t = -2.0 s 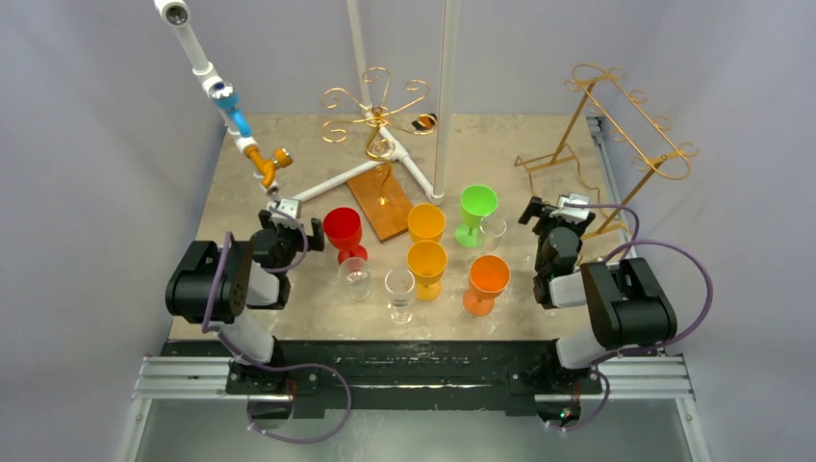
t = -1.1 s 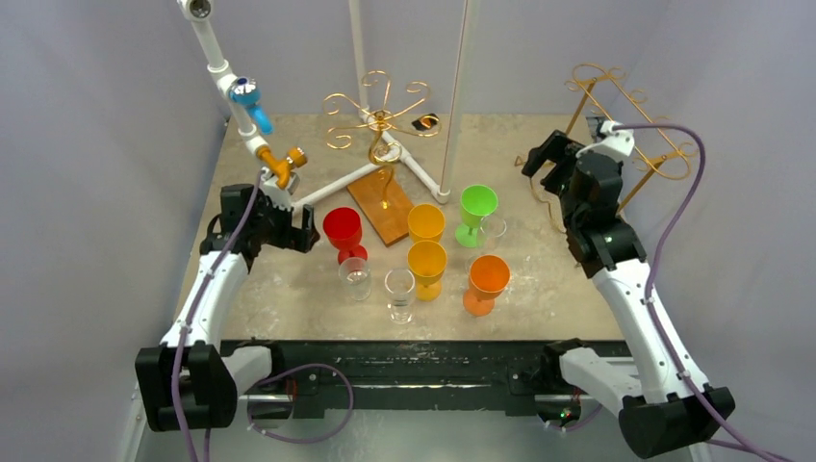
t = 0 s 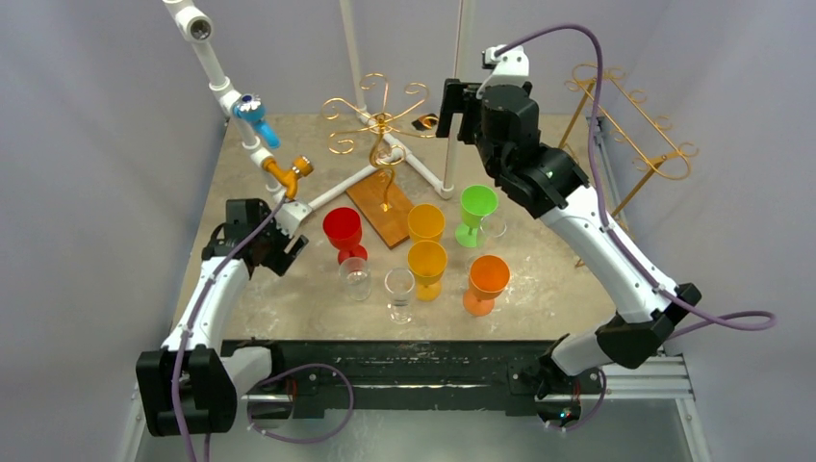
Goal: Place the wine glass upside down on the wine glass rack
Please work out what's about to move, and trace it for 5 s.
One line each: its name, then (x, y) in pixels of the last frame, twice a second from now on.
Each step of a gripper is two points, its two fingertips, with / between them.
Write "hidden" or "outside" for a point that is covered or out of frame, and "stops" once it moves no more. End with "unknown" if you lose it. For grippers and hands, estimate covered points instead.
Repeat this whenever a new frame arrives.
robot's left gripper: (266, 242)/(288, 261) (279, 268)/(283, 274) (282, 211)/(283, 212) (270, 161)/(272, 162) (264, 135)/(265, 136) (253, 129)/(254, 130) (238, 133)/(278, 160) (282, 162)/(311, 191) (289, 165)/(316, 193) (293, 164)/(317, 185) (292, 151)/(305, 163)
robot's right gripper: (445, 106)/(490, 107) (449, 114)/(494, 114) (451, 123)/(494, 122) (456, 132)/(498, 131) (455, 135)/(496, 134) (470, 131)/(512, 133) (518, 93)/(564, 105) (560, 91)/(605, 109) (580, 96)/(623, 116) (568, 103)/(608, 120) (565, 106)/(604, 123)

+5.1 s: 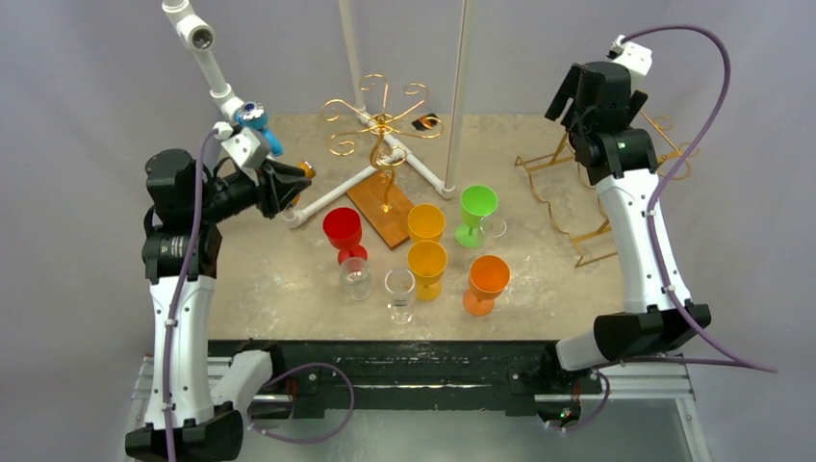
robot's left gripper: (304, 172)/(310, 178) (320, 215)/(321, 216) (305, 199)/(306, 199) (292, 186)/(298, 190) (298, 190)/(321, 225) (308, 199)/(325, 233) (306, 195)/(324, 230) (304, 188)/(324, 224) stops
robot's right gripper: (565, 104)/(605, 121) (559, 110)/(598, 126) (563, 109)/(601, 126) (570, 101)/(612, 119) (596, 78)/(638, 100) (589, 102)/(625, 121) (580, 89)/(610, 104) (579, 99)/(596, 106) (584, 66)/(609, 84) (577, 72)/(600, 89) (598, 61)/(619, 79)

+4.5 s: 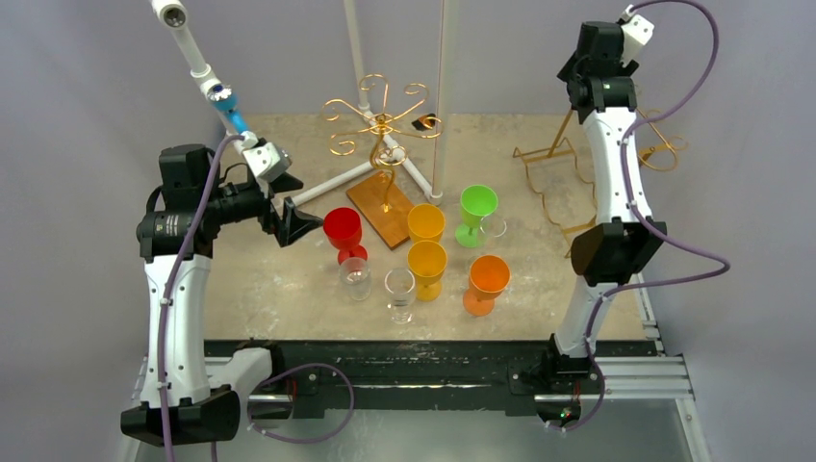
long gold wire glass rack: (600, 153) (600, 152) (600, 152) (601, 151) (600, 148) (589, 152) (566, 140) (558, 134) stops
robot's left gripper: (302, 183)/(323, 219) (303, 186)/(323, 222) (304, 189)/(323, 224) (304, 190)/(324, 225) (304, 190)/(324, 223) (303, 191)/(323, 227) (303, 190)/(323, 226) (302, 191)/(323, 227) (299, 194)/(321, 228) stops
robot's right gripper: (578, 72)/(601, 89) (598, 63)/(618, 80) (588, 66)/(606, 82) (581, 59)/(598, 75) (578, 70)/(581, 73) (540, 96)/(544, 99) (500, 79)/(518, 84) (511, 63)/(549, 76) (447, 177)/(479, 174) (423, 255)/(451, 247) (432, 265)/(451, 260)

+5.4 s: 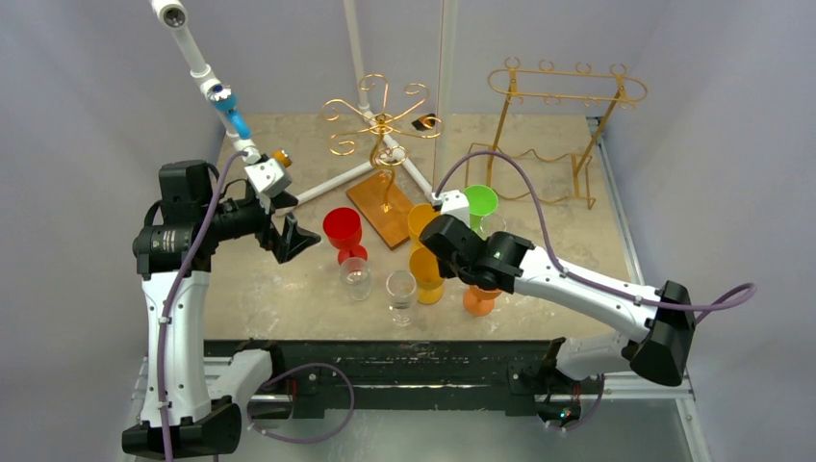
yellow wine glass: (428, 273) (427, 253) (435, 187) (408, 187) (381, 189) (363, 213) (350, 233) (343, 232) (380, 186) (473, 139) (541, 121)
robot's left gripper: (297, 200)/(320, 236) (299, 198)/(322, 233) (310, 195)/(328, 230) (334, 191)/(346, 224) (341, 194)/(349, 209) (333, 184)/(334, 185) (313, 179)/(314, 182) (309, 173)/(310, 175) (295, 141)/(323, 194) (295, 138)/(327, 188) (306, 147)/(335, 191)
robot's right gripper: (445, 258)/(447, 257) (449, 236)/(450, 236) (469, 172)/(470, 172) (415, 168)/(416, 167) (410, 169)/(410, 168) (401, 217)/(435, 193) (388, 217)/(414, 186) (333, 254)/(354, 225) (345, 246)/(364, 225) (475, 147)/(510, 144) (526, 151)/(559, 157)

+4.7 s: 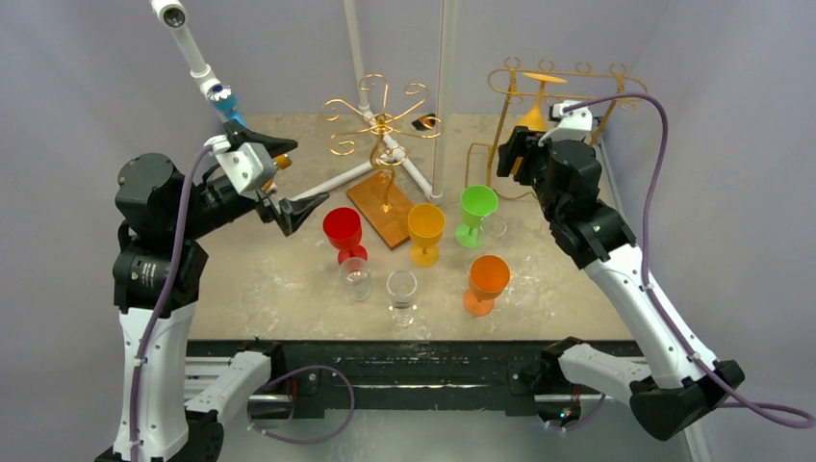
robot's left gripper: (297, 142)/(329, 190) (313, 153)/(339, 193) (314, 153)/(339, 194) (313, 158)/(338, 200) (314, 163)/(338, 205) (313, 163)/(337, 205) (315, 164)/(339, 204) (309, 174)/(335, 211) (283, 165)/(318, 201) stops
robot's right gripper: (504, 146)/(539, 148) (525, 143)/(557, 148) (523, 139)/(554, 143) (519, 140)/(549, 143) (517, 140)/(547, 143) (517, 152)/(555, 158) (530, 142)/(571, 152) (413, 203)/(455, 194) (332, 226)/(370, 213) (334, 232)/(367, 222) (335, 219)/(369, 211)

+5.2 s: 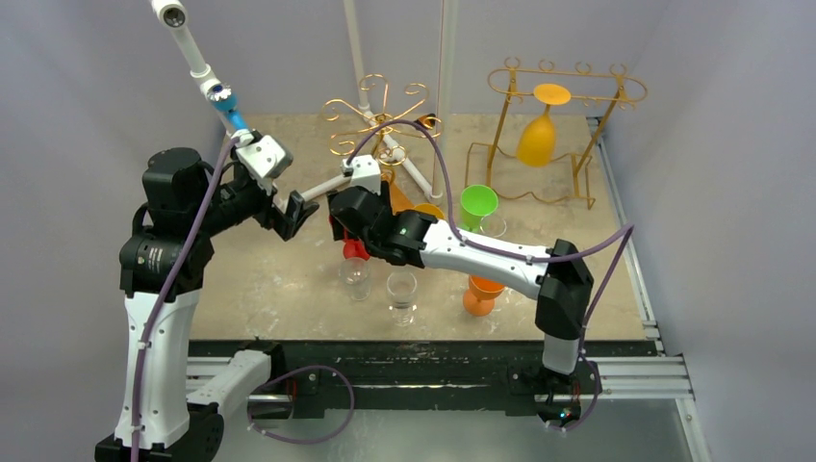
red wine glass: (351, 231) (348, 239) (348, 225) (356, 202) (365, 189) (356, 202) (343, 221) (330, 237) (330, 241) (384, 191) (544, 153)
robot's left gripper: (283, 167)/(318, 203) (283, 167)/(317, 204) (285, 170)/(319, 207) (290, 171)/(322, 208) (301, 175)/(331, 209) (320, 184)/(321, 186) (301, 186)/(302, 188) (294, 178)/(295, 180) (297, 182)/(299, 185) (281, 149)/(316, 205) (288, 146)/(322, 198)
robot's right gripper: (340, 217)/(371, 210) (353, 221)/(368, 218) (370, 220)/(371, 220) (387, 164)/(388, 164) (400, 171)/(401, 171) (385, 185)/(391, 181) (403, 232)/(430, 193) (325, 261)/(346, 223) (312, 271)/(326, 240) (355, 216)/(382, 191) (520, 151)/(557, 157)

